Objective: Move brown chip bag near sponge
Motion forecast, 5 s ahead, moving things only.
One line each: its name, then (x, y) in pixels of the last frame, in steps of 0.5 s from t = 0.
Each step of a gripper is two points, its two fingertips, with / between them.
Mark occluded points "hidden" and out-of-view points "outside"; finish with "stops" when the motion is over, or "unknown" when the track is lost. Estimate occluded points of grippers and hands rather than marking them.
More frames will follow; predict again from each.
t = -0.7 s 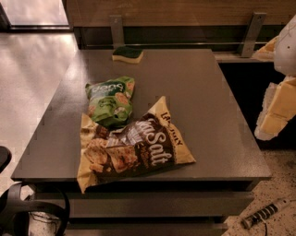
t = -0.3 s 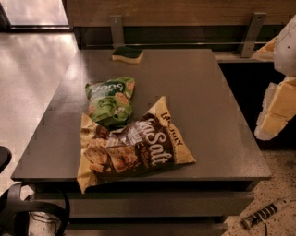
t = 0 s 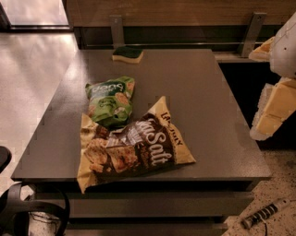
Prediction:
brown chip bag: (132, 146) (132, 146) (132, 146) (132, 146) (132, 146) (132, 147) (132, 147) (130, 147) (135, 144) (149, 135) (171, 109)
robot gripper with yellow fingers: (249, 56)/(254, 136) (216, 65)/(227, 147) (179, 81)/(198, 164) (149, 97)/(173, 179) (138, 107)/(160, 183) (131, 119)/(147, 179) (133, 130)/(142, 169) (134, 136)/(140, 164) (139, 133)/(144, 159) (152, 122)/(156, 145) (174, 94)/(177, 116)

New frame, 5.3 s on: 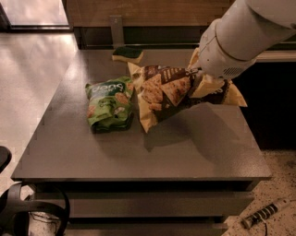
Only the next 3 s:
brown chip bag: (184, 88) (190, 64) (183, 58) (181, 55) (178, 53) (176, 52) (175, 52)
robot gripper with yellow fingers: (188, 73)/(191, 96) (196, 51)/(198, 73) (189, 47)/(190, 66) (186, 45)/(187, 63) (183, 44)/(184, 59) (181, 42)/(182, 57) (180, 42)/(181, 57)

